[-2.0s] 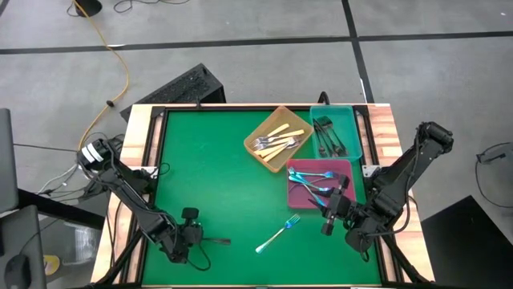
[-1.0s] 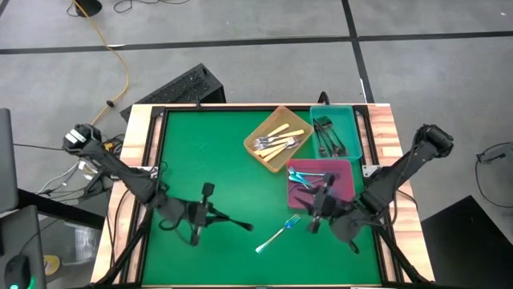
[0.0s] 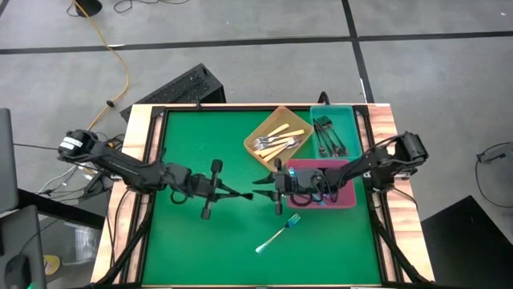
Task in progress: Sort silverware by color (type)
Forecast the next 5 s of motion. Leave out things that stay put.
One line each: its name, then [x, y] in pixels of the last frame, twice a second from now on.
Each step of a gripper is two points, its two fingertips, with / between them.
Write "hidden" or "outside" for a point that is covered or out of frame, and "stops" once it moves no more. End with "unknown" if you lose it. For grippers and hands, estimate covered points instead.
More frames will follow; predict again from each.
black spoon: [237, 194] [231, 189] [241, 179] [251, 178] [252, 177] [252, 177] [250, 163] [261, 135] [291, 136] [321, 138] [329, 139]
robot's left gripper: [240, 196]/[240, 196] [235, 189]/[235, 189] [242, 181]/[242, 181] [254, 180]/[254, 180] [254, 180]/[254, 180] [254, 176]/[254, 179] [250, 164]/[252, 172] [235, 160]/[237, 168] stops
robot's right gripper: [252, 190]/[252, 183] [247, 177]/[248, 170] [245, 181]/[246, 169] [245, 181]/[246, 168] [246, 177]/[246, 174] [246, 174]/[246, 173] [245, 163]/[246, 162] [260, 139]/[261, 139] [324, 116]/[325, 116] [330, 127]/[331, 126] [335, 130]/[336, 130]

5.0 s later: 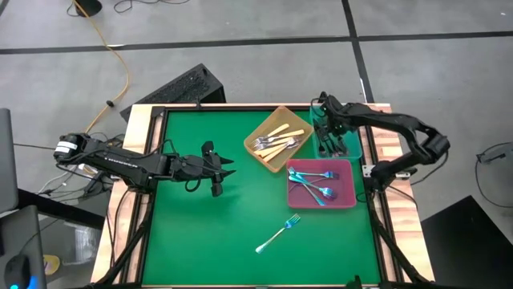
robot's left gripper: [234, 162]/[236, 170] [234, 162]/[236, 170] [234, 162]/[236, 170] [234, 163]/[236, 171] [242, 177]/[242, 185] [239, 181]/[238, 190] [272, 195]/[273, 204] [278, 213]/[280, 221] [277, 226]/[279, 233] [279, 219]/[281, 226] [275, 228]/[277, 235]
robot's right gripper: [335, 130]/[336, 130] [334, 133]/[337, 131] [333, 132]/[337, 131] [326, 118]/[329, 116] [317, 133]/[318, 130] [309, 151]/[310, 147] [309, 155]/[309, 152] [309, 156]/[309, 153] [308, 156]/[308, 152] [307, 152]/[308, 149] [301, 157]/[302, 154]

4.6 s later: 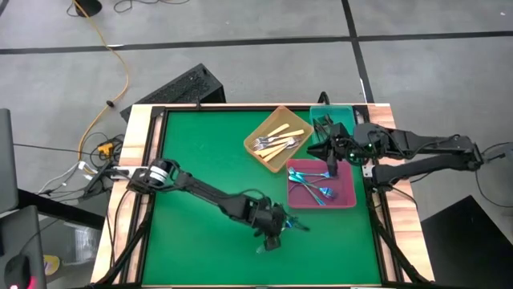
iridescent blue fork: [279, 233] [279, 232] [279, 232] [279, 232] [279, 231] [278, 230] [272, 226] [261, 220] [250, 212] [239, 204] [240, 189]
robot's left gripper: [278, 223]/[280, 230] [275, 225]/[277, 233] [277, 222]/[279, 229] [283, 219]/[284, 226] [286, 221]/[288, 229] [284, 222]/[288, 228] [283, 221]/[283, 221] [265, 214]/[265, 214] [256, 207]/[256, 207] [248, 198]/[248, 198] [245, 184]/[245, 184]
robot's right gripper: [306, 152]/[307, 149] [300, 159]/[301, 156] [297, 166]/[298, 162] [297, 165]/[298, 161] [297, 165]/[297, 161] [297, 165]/[297, 161] [297, 164]/[297, 160] [297, 164]/[297, 159] [297, 164]/[297, 160] [297, 164]/[297, 160] [279, 162]/[279, 157]

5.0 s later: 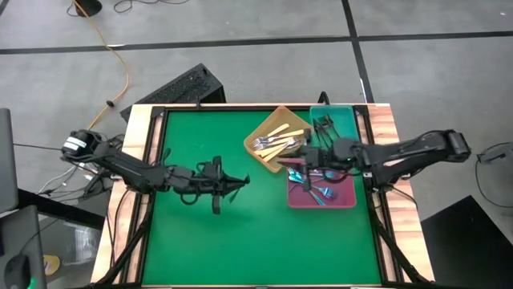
iridescent blue fork: [240, 189] [242, 173] [244, 160] [244, 152] [243, 149] [243, 147] [242, 146] [248, 145] [268, 142] [303, 142] [307, 163]
robot's left gripper: [245, 184]/[245, 184] [248, 169]/[248, 169] [248, 153]/[248, 153] [247, 145]/[247, 145] [246, 143]/[246, 143] [246, 143]/[246, 143] [246, 142]/[246, 142] [246, 143]/[246, 143] [243, 140]/[246, 147] [244, 144]/[246, 150] [243, 147]/[246, 153]
robot's right gripper: [279, 162]/[279, 157] [261, 167]/[262, 159] [252, 165]/[255, 147] [246, 152]/[252, 136] [246, 144]/[253, 130] [244, 139]/[250, 127] [246, 134]/[247, 131] [247, 132]/[247, 131] [268, 127]/[268, 127] [302, 130]/[302, 130] [308, 159]/[309, 159]

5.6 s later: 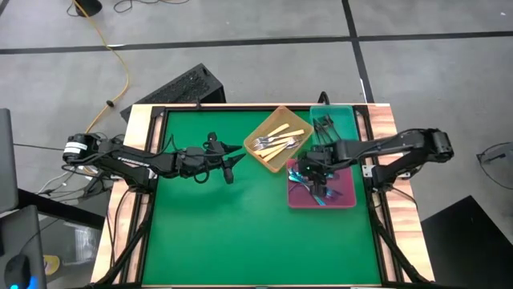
robot's left gripper: [243, 148]/[246, 154] [243, 148]/[246, 154] [243, 148]/[246, 154] [243, 148]/[246, 153] [221, 128]/[224, 134] [194, 125]/[195, 131] [202, 137]/[202, 144] [204, 141]/[204, 147] [202, 148]/[202, 153] stops
robot's right gripper: [309, 176]/[309, 176] [305, 175]/[305, 175] [304, 176]/[304, 174] [300, 176]/[301, 173] [295, 156]/[294, 151] [336, 134]/[336, 129] [345, 140]/[345, 135] [336, 147]/[336, 144] [322, 155]/[322, 152] stops

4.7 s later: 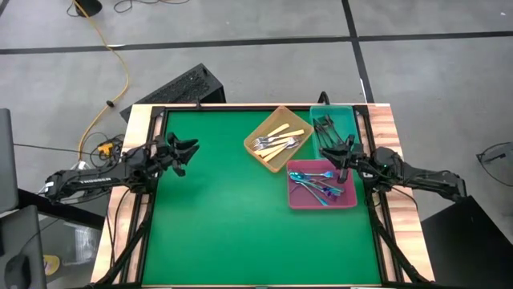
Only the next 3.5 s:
robot's left gripper: [199, 141]/[200, 146] [202, 152]/[205, 156] stops

